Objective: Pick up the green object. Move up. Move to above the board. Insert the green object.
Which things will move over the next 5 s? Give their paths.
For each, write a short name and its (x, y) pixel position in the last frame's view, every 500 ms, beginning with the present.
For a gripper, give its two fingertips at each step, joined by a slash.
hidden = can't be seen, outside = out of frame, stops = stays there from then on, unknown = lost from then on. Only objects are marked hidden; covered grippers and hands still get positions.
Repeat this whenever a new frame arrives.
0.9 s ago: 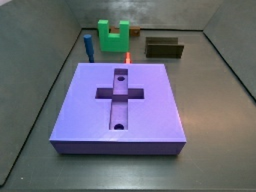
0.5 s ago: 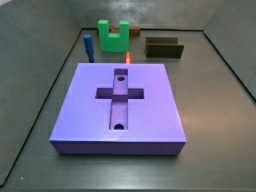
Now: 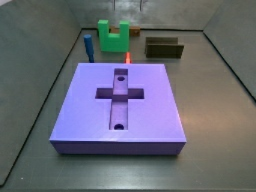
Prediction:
green U-shaped block: (114, 37) (114, 37) (114, 37) (119, 37) (120, 36) (120, 35) hidden hidden hidden hidden (105, 0)
gripper: (140, 9)/(115, 9) (143, 19)/(118, 19) (142, 26)/(118, 25) (137, 29)/(122, 29) (135, 28)/(124, 28) (136, 27)/(125, 26) (136, 28)/(126, 27) (137, 13)/(125, 13) outside outside outside

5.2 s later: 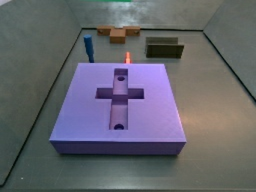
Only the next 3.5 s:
green U-shaped block: (105, 0) (103, 5) (116, 39) (116, 59) (118, 69) (120, 75) (121, 79) (120, 86)
gripper: outside outside (151, 23)/(128, 21) (149, 47)/(127, 45) (150, 62)/(130, 60) (149, 66)/(130, 65) (149, 70)/(130, 69) (147, 79)/(129, 78)

